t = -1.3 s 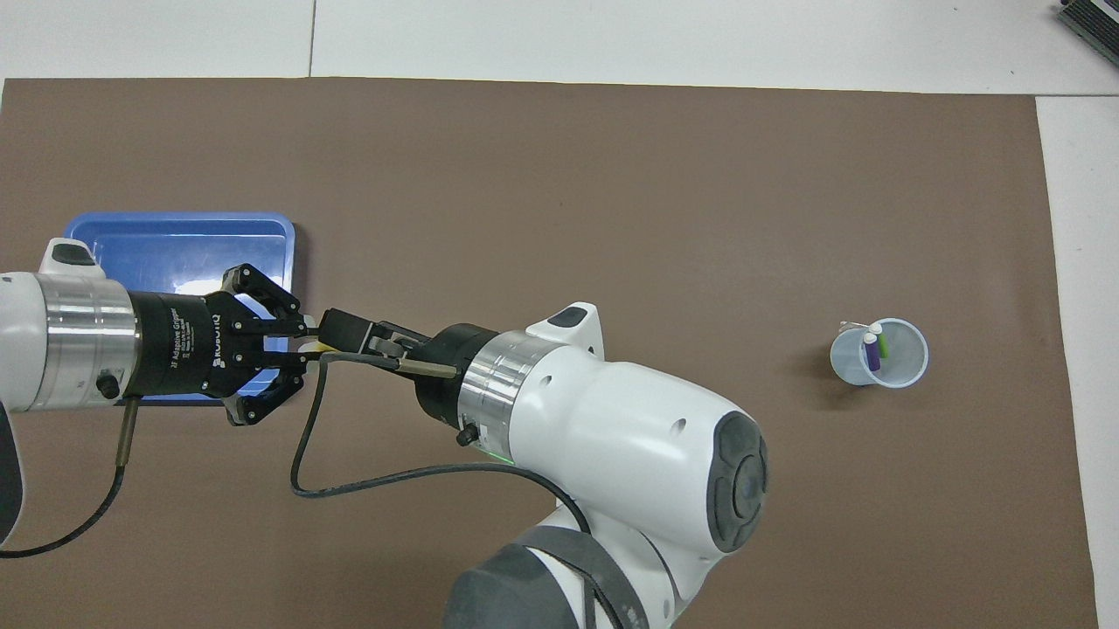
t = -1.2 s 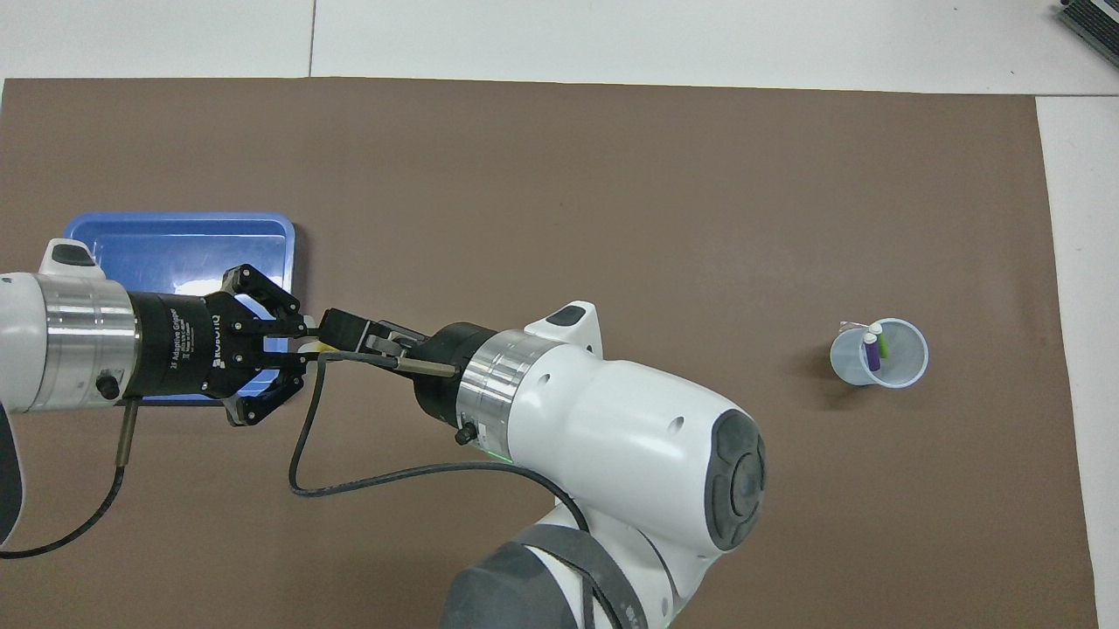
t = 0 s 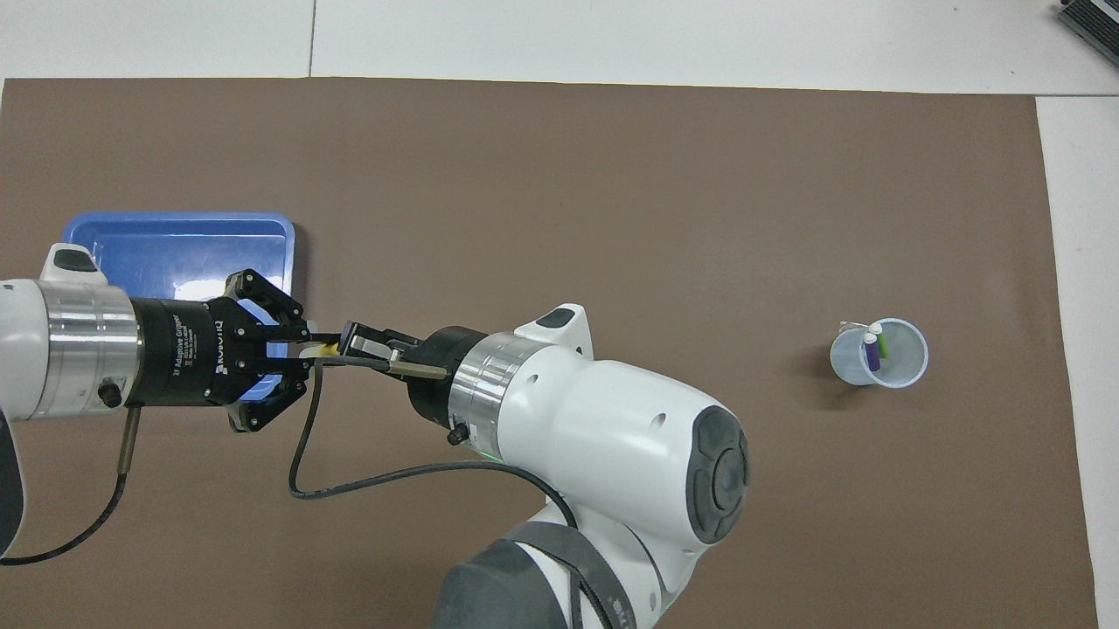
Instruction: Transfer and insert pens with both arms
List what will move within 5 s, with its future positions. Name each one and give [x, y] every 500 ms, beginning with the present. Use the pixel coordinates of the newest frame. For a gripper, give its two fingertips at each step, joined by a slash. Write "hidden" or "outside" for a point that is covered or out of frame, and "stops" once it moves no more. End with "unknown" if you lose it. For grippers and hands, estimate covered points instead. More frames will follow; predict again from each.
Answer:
yellow pen: [330, 351] [335, 353] hidden [587, 370] [727, 364] hidden hidden hidden [864, 337] hidden hidden
robot's left gripper: [336, 340]/[337, 356] [335, 333]/[336, 364] [334, 327]/[333, 376] [263, 397]/[228, 421] [205, 392]/[125, 412] [138, 347]/[49, 368] [114, 328]/[23, 351] [105, 313]/[13, 336] [72, 289]/outside [86, 285]/outside [110, 285]/[2, 293]
robot's right gripper: [363, 341]/[347, 336] [363, 341]/[348, 336] [397, 343]/[381, 340] [538, 344]/[523, 346] [738, 339]/[725, 345] [869, 325]/[860, 337] [880, 330]/[873, 342] [870, 337]/[864, 349] [873, 330]/[863, 351] [890, 307]/[859, 370] [909, 297]/[872, 361]

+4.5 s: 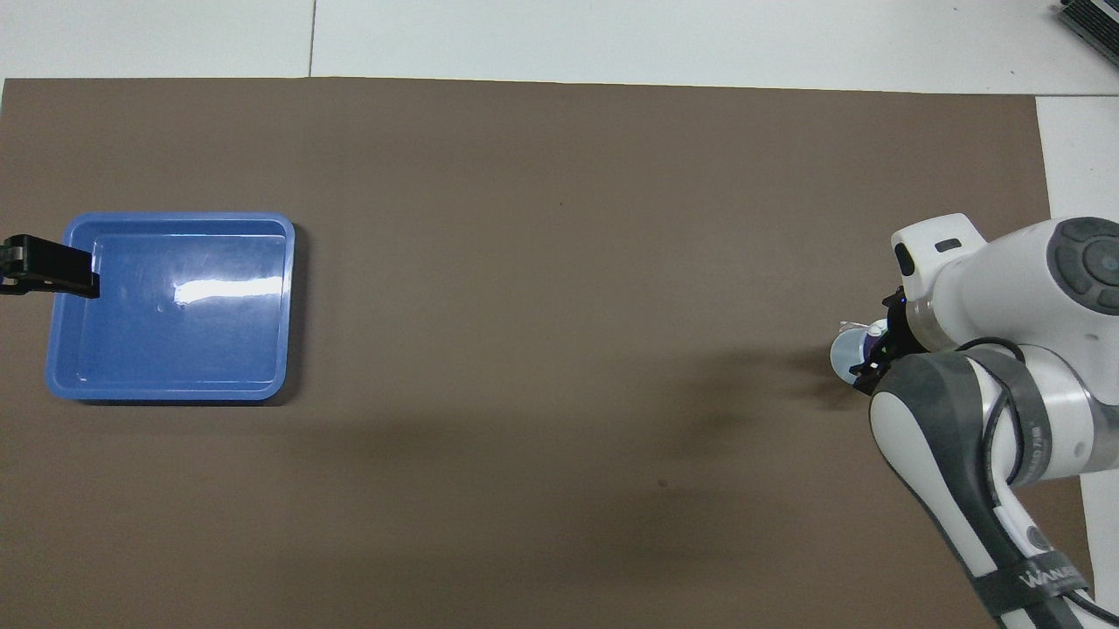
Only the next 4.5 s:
robot's left gripper: [85, 285]/outside [109, 285]/[2, 293] [124, 281]/[20, 288] [129, 282]/[27, 289] [115, 289]/[12, 298] [111, 291]/[8, 301] [115, 291]/[13, 301] [117, 291]/[15, 300] [124, 290]/[25, 301] [124, 289]/[25, 301]
robot's right gripper: [889, 307]/[859, 370] [909, 297]/[872, 361] [940, 277]/[888, 339] [940, 292]/[868, 333] [946, 289]/[873, 320] [944, 300]/[872, 331] [989, 292]/[912, 322] [985, 284]/[906, 318] [1025, 289]/[944, 317] [1023, 290]/[942, 317]

